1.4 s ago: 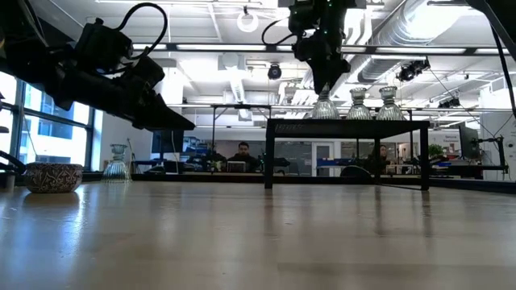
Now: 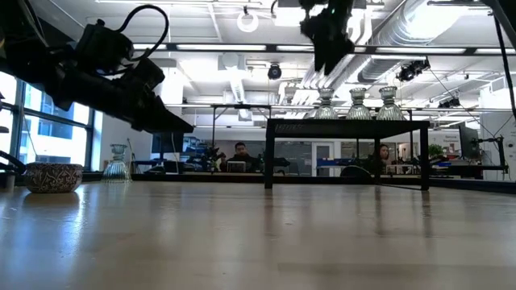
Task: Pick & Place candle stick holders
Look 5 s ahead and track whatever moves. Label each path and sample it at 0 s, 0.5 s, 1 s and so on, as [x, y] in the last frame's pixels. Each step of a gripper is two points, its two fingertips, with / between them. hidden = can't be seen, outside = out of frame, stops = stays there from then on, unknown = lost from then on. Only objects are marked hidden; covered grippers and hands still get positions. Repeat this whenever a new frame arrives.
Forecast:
patterned ceramic candle holder: [53, 177] [53, 177] [53, 177] [53, 177] [53, 177] [53, 177] [53, 177] [110, 128] [176, 92] [247, 94] [280, 104]
robot's left gripper: [193, 130]/[193, 130] [186, 142]/[186, 142] [186, 128]/[186, 127] [86, 127]/[85, 125] [35, 140]/[45, 138] [45, 165]/[62, 164] [45, 178]/[60, 181] [69, 155]/[77, 154] [174, 101]/[188, 93] [252, 100]/[264, 95] [276, 112]/[288, 109]
robot's right gripper: [317, 74]/[325, 78] [295, 43]/[295, 44] [308, 50]/[308, 50] [328, 61]/[328, 61] [332, 56]/[332, 56] [332, 56]/[332, 56] [332, 57]/[332, 57] stops

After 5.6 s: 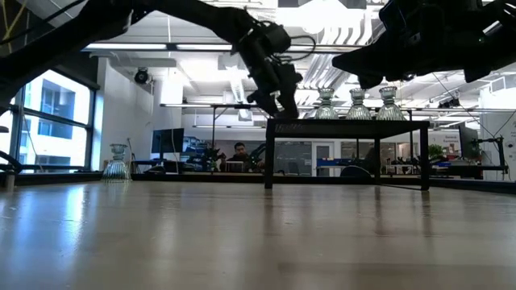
robot's left gripper: [280, 121]/[294, 119] [277, 125]/[293, 123] [276, 125]/[292, 124] [268, 98]/[276, 98] [249, 100]/[250, 100] [187, 118]/[187, 118] [132, 125]/[132, 125] [121, 122]/[133, 123] [114, 137]/[129, 144] [111, 141]/[126, 149] [119, 150]/[129, 154]

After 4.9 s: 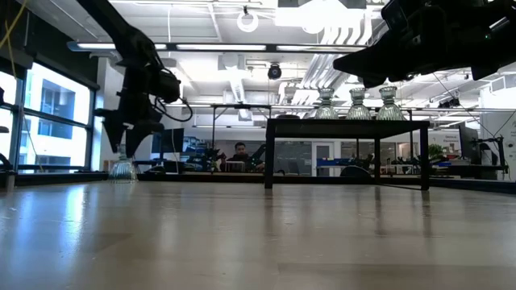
ribbed glass candlestick holder: [123, 164] [139, 164] [143, 164] [148, 151] [208, 84] [234, 89] [260, 95] [286, 100] [282, 102] [277, 105] [276, 106]
robot's left gripper: [115, 148]/[127, 154] [133, 151]/[143, 155] [140, 152]/[148, 155] [146, 137]/[153, 138] [201, 76]/[207, 72] [267, 71]/[272, 69] [280, 86]/[285, 85] [279, 93]/[285, 92] [280, 96]/[286, 95] [283, 94]/[290, 93] [275, 68]/[280, 69]

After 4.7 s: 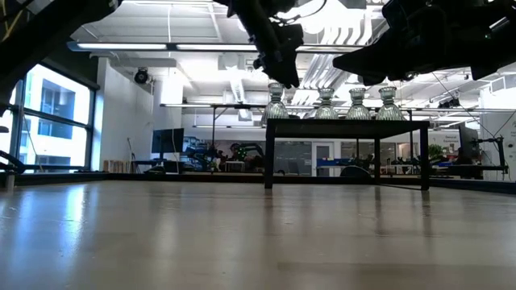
ribbed glass candlestick holder: [276, 106] [276, 106] [276, 106] [276, 106] [282, 105] [286, 105] stops
robot's left gripper: [290, 89]/[297, 89] [257, 49]/[258, 49] [255, 100]/[255, 100] [262, 108]/[262, 108] [273, 114]/[273, 114] [282, 109]/[282, 109] [282, 109]/[282, 109] [284, 105]/[284, 105] [272, 99]/[272, 99] [209, 86]/[209, 86] [169, 80]/[169, 80]
robot's right gripper: [332, 62]/[332, 62] [333, 60]/[333, 60] [334, 60]/[334, 60] [334, 59]/[334, 59] [334, 59]/[334, 59] [334, 59]/[334, 59] [334, 59]/[334, 59] [334, 59]/[334, 59] [333, 62]/[333, 62] [365, 59]/[365, 59] [387, 47]/[387, 47]

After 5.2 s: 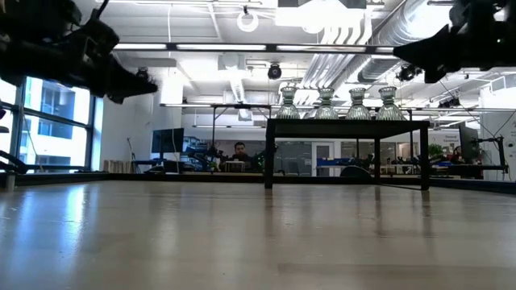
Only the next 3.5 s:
robot's left gripper: [157, 86]/[157, 86] [140, 84]/[140, 84] [141, 89]/[141, 89] [140, 87]/[140, 87] [141, 86]/[141, 86] [141, 93]/[141, 93] stops
robot's right gripper: [392, 52]/[392, 52] [392, 71]/[392, 71] [391, 85]/[391, 85] stops

